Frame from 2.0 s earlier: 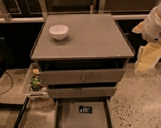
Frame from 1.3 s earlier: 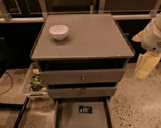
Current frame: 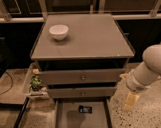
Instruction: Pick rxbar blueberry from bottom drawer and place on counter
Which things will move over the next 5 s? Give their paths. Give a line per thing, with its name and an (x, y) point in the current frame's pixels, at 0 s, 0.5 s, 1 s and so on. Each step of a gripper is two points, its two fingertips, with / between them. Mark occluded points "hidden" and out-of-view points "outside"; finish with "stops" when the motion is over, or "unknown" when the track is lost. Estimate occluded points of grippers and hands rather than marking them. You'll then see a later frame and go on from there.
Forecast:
robot gripper: (120, 76)/(125, 111) (118, 78)/(122, 112) (116, 81)/(118, 112) (113, 84)/(115, 113) (112, 86)/(114, 114) (109, 88)/(111, 115) (105, 91)/(104, 117) (102, 93)/(102, 118) (100, 94)/(100, 119) (96, 96)/(98, 120) (93, 98)/(96, 120)

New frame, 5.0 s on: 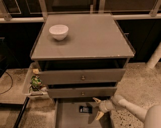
robot gripper: (93, 98)/(96, 120) (92, 98)/(96, 119) (91, 98)/(94, 120) (90, 100)/(92, 120) (89, 101)/(91, 121) (88, 100)/(90, 120) (87, 100)/(89, 120) (87, 101)/(88, 118) (86, 105)/(86, 114) (86, 106)/(86, 112) (86, 108)/(86, 111)

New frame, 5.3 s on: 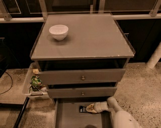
robot gripper: (86, 109)/(86, 110) (88, 105)/(88, 113) (90, 101)/(90, 117) (91, 99)/(92, 120) (90, 99)/(91, 120) (89, 100)/(90, 121) (88, 100)/(88, 120) (87, 100)/(88, 120) (86, 102)/(86, 117) (85, 106)/(85, 114) (86, 107)/(86, 113)

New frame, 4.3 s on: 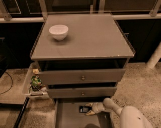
dark blue rxbar blueberry: (86, 110) (86, 110) (86, 110) (86, 110) (89, 110) (91, 116) stops
robot gripper: (85, 105)/(85, 114) (86, 107)/(86, 113) (86, 108)/(86, 112) (87, 109)/(87, 111) (89, 109)/(89, 110) (90, 109)/(90, 111) (90, 107)/(90, 114) (90, 105)/(91, 118) (92, 104)/(92, 121) (93, 104)/(94, 124) (93, 106)/(93, 123)

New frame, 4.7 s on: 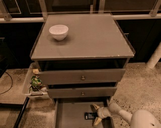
dark blue rxbar blueberry: (91, 116) (91, 116) (90, 115) (90, 115) (90, 114) (90, 114) (91, 113) stops
robot gripper: (93, 104)/(94, 125) (92, 107)/(93, 122) (91, 110)/(92, 119) (91, 112)/(91, 117) (91, 112)/(91, 117) (91, 111)/(91, 118) (92, 108)/(92, 121) (92, 104)/(93, 123) (93, 102)/(93, 123) stops

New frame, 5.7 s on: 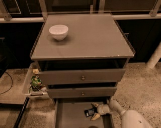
dark blue rxbar blueberry: (91, 112) (91, 112) (91, 112) (91, 112) (91, 113) (93, 113) (97, 112) (104, 107) (109, 103) stops
robot gripper: (92, 103)/(91, 120) (91, 104)/(91, 118) (90, 106)/(90, 117) (90, 107)/(91, 117) (91, 108)/(91, 117) (93, 109)/(93, 116) (97, 107)/(97, 115) (103, 103)/(104, 111) (107, 97)/(109, 107) stops

